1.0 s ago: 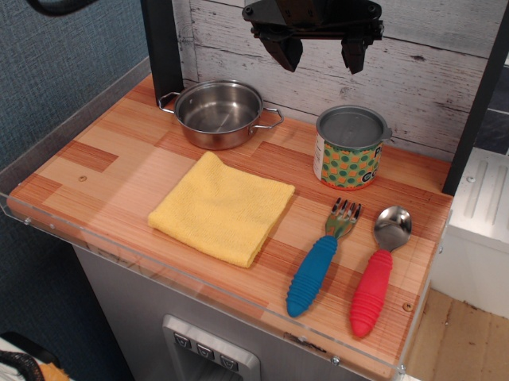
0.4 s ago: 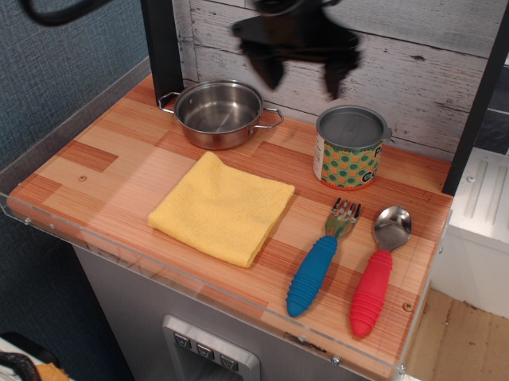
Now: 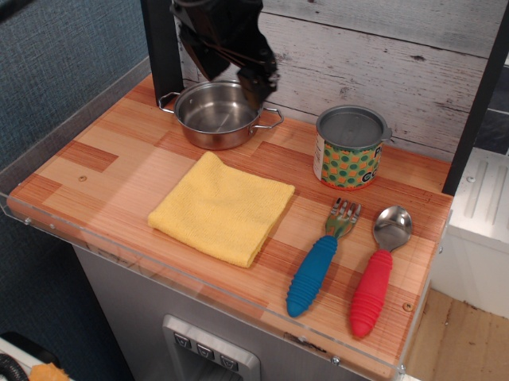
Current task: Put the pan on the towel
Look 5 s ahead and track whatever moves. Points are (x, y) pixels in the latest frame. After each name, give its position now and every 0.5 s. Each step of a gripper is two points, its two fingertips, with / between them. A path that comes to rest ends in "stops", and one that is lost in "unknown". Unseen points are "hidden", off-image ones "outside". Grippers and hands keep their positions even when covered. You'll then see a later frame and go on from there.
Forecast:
small steel pan: (220, 114) (220, 114) (220, 114) (220, 114) (220, 114) (212, 112) (207, 111) (194, 100) (193, 126) (207, 161) (227, 183)
black robot gripper: (211, 79)/(255, 108) (199, 66)/(226, 99) (205, 98)/(227, 128) (217, 114)/(238, 145) (224, 122)/(241, 148) (221, 133)/(229, 144) (213, 131)/(219, 139) (201, 122)/(207, 131) (201, 156)/(207, 165) (210, 191)/(216, 201) (226, 211)/(231, 221)

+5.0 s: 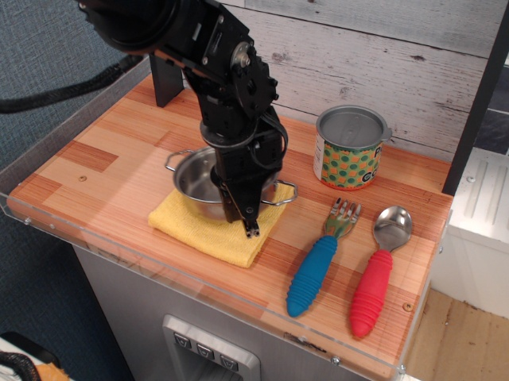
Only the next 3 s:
black robot gripper: (226, 211)/(231, 221) (222, 210)/(229, 224) (217, 195)/(235, 229) (210, 152)/(241, 182) (201, 127)/(251, 146) (229, 90)/(284, 104) (226, 62)/(283, 74)

